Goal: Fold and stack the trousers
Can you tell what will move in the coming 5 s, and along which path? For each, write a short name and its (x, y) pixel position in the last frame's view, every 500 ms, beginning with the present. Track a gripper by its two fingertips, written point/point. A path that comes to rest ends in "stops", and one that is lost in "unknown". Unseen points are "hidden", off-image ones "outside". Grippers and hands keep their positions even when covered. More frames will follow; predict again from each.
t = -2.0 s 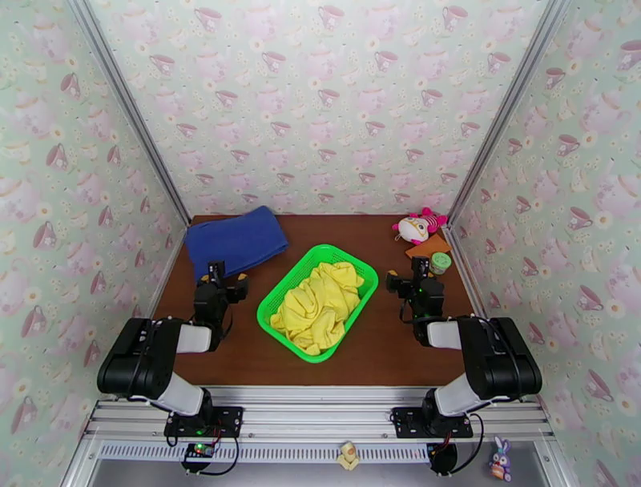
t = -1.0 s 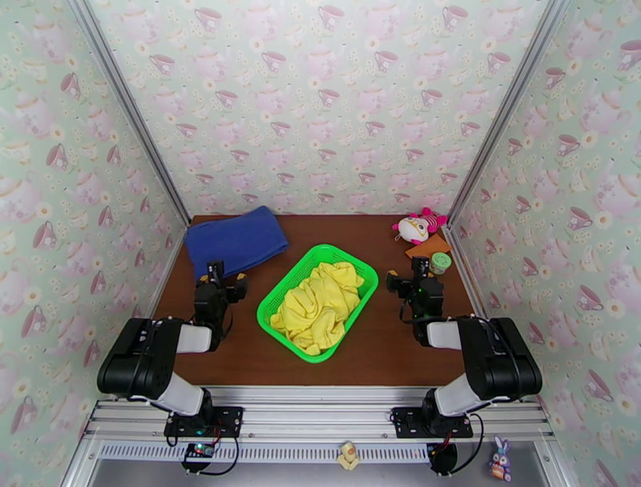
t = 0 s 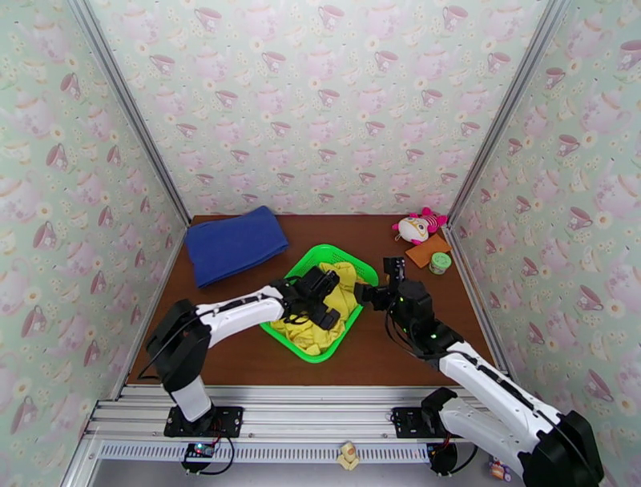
yellow trousers: (317, 306) (305, 284) (294, 262) (225, 263) (137, 279) (150, 267) (116, 253) (94, 256) (122, 259) (205, 321) (245, 326)
green plastic basket: (317, 303) (317, 304) (316, 305) (316, 306) (317, 306) (316, 304) (315, 289) (330, 266) (347, 238) (349, 232) (342, 233)
left gripper: (317, 292)/(332, 311) (290, 255)/(301, 269) (263, 218)/(271, 227) (169, 201)/(178, 205) (65, 207)/(77, 207) (78, 191)/(90, 194) (24, 142)/(38, 145) outside (62, 187)/(75, 187) (200, 269)/(209, 271) (282, 277)/(290, 281)
right gripper: (355, 285)/(387, 280) (355, 285)/(387, 279) (356, 285)/(387, 278) (339, 300)/(368, 286) (306, 332)/(324, 312) (291, 354)/(295, 339) (297, 334)/(300, 328) (304, 300)/(308, 296) (303, 253)/(307, 249) (301, 247)/(309, 242) (311, 243)/(335, 228)

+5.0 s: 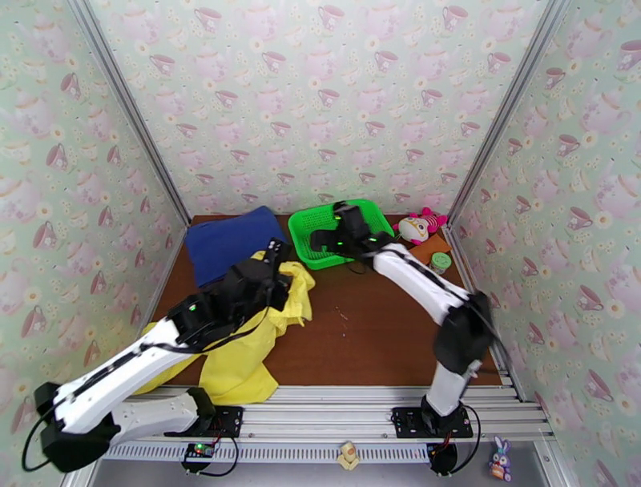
yellow trousers: (245, 326) (287, 321) (286, 325) (281, 326) (281, 325) (281, 323) (314, 304) (328, 299) (335, 295) (338, 294) (332, 289)
left gripper: (282, 277)/(290, 281) (251, 270)/(280, 272) (228, 297)/(265, 299) (246, 323)/(280, 335) (262, 335)/(292, 350) (272, 338)/(298, 353) (278, 334)/(302, 354) (283, 332)/(304, 354) (289, 335)/(308, 356) (297, 333)/(308, 345) (282, 321)/(287, 325)
right gripper: (311, 243)/(335, 228) (371, 267)/(400, 268) (325, 296)/(348, 280) (308, 304)/(320, 289) (304, 290)/(311, 280) (299, 264)/(304, 260) (343, 219)/(349, 216) (381, 208)/(388, 206) (398, 197)/(406, 195) stops

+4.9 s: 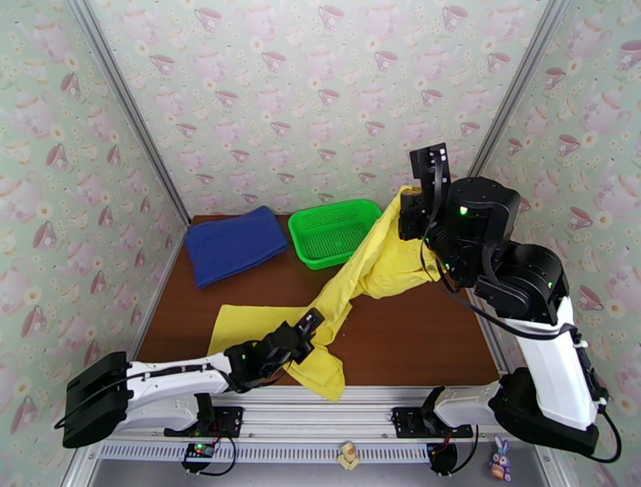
yellow trousers: (338, 294) (311, 273) (327, 293) (340, 312) (329, 313) (318, 299) (315, 291) (313, 291) (311, 291) (303, 284) (320, 318)
left gripper: (306, 336)/(311, 341) (187, 261)/(194, 263) (208, 296)/(230, 300) (240, 325)/(269, 333) (273, 313)/(284, 320) (255, 288)/(261, 291) (238, 278)/(244, 280) (232, 279)/(238, 281) (226, 280)/(233, 282) (224, 296)/(231, 298) (268, 350)/(274, 354)
right gripper: (403, 192)/(411, 190) (379, 192)/(386, 190) (393, 215)/(400, 213) (405, 238)/(412, 237) (395, 263)/(401, 262) (372, 254)/(378, 252) (363, 241)/(369, 239) (365, 239)/(371, 237) (367, 238)/(373, 236) (375, 247)/(382, 245) (412, 331)/(417, 328)

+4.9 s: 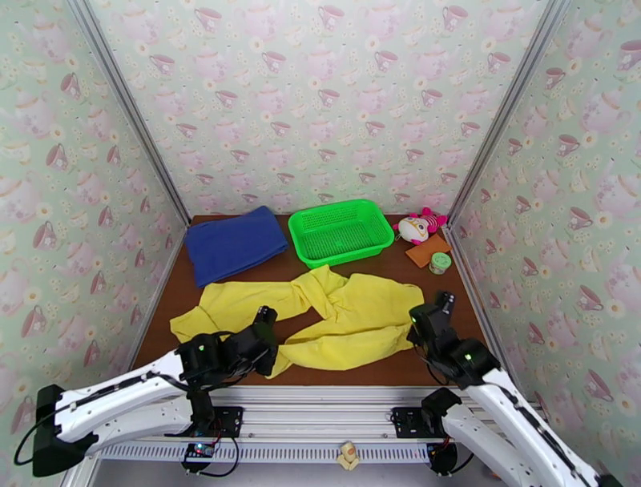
yellow trousers: (320, 318) (320, 322) (329, 338) (330, 341) (330, 341) (329, 338) (328, 335) (327, 333) (327, 333) (327, 328) (325, 328)
left gripper: (268, 348)/(274, 352) (265, 359)/(272, 363) (255, 360)/(280, 375) (268, 329)/(295, 347) (277, 324)/(298, 336) (264, 332)/(282, 343) (245, 340)/(264, 351) (238, 344)/(253, 353) (247, 341)/(253, 345) (260, 282)/(276, 286) (235, 340)/(247, 346)
right gripper: (411, 329)/(416, 326) (418, 340)/(424, 337) (447, 335)/(476, 348) (388, 313)/(416, 314) (358, 308)/(378, 305) (343, 309)/(359, 305) (329, 310)/(342, 303) (319, 312)/(329, 305) (314, 316)/(322, 310) stops

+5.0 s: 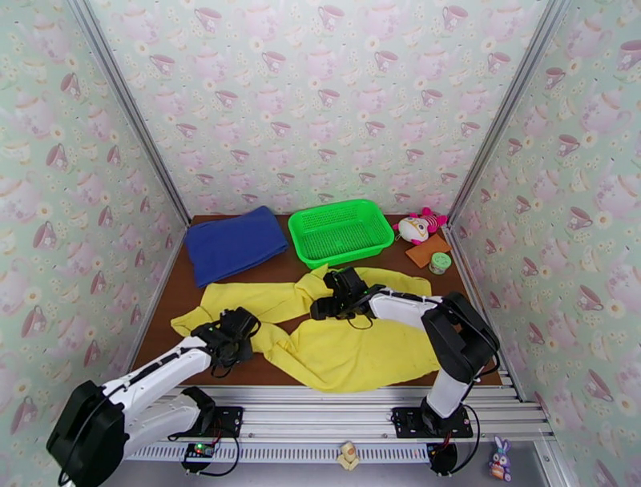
left gripper: (235, 340)/(247, 346) (237, 335)/(245, 339) (238, 307)/(244, 310) (235, 285)/(246, 288) (226, 294)/(244, 297) (222, 303)/(234, 305) (211, 299)/(218, 301) (190, 298)/(196, 300) (179, 305)/(185, 307) (173, 311)/(179, 313) (155, 321)/(162, 323)
right gripper: (316, 313)/(324, 307) (316, 313)/(324, 307) (316, 312)/(324, 306) (312, 314)/(321, 305) (306, 319)/(317, 305) (305, 319)/(317, 305) (297, 329)/(308, 309) (293, 332)/(302, 313) (296, 329)/(303, 318) (298, 332)/(302, 326) (293, 365)/(295, 358)

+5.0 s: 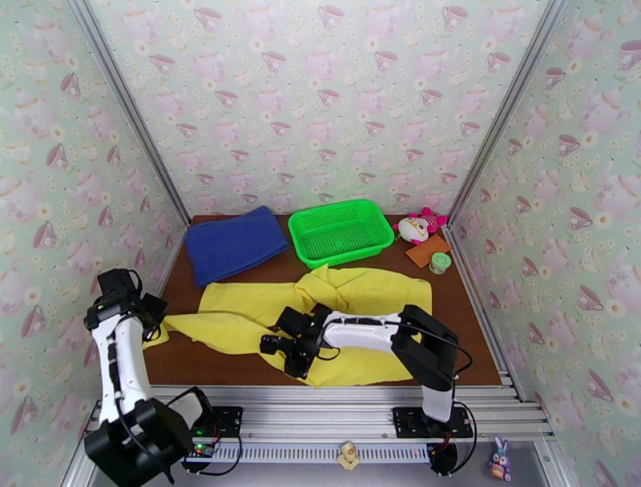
left gripper: (155, 321)/(162, 323) (182, 309)/(205, 310) (224, 325)/(250, 333) (254, 345)/(274, 358) (264, 347)/(275, 354) (260, 333)/(266, 337) (257, 299)/(263, 302) (250, 285)/(257, 288) (241, 287)/(253, 290) (231, 289)/(248, 292) (217, 292)/(237, 295)
right gripper: (293, 365)/(295, 358) (295, 375)/(298, 354) (300, 358)/(304, 341) (304, 342)/(307, 334) stops

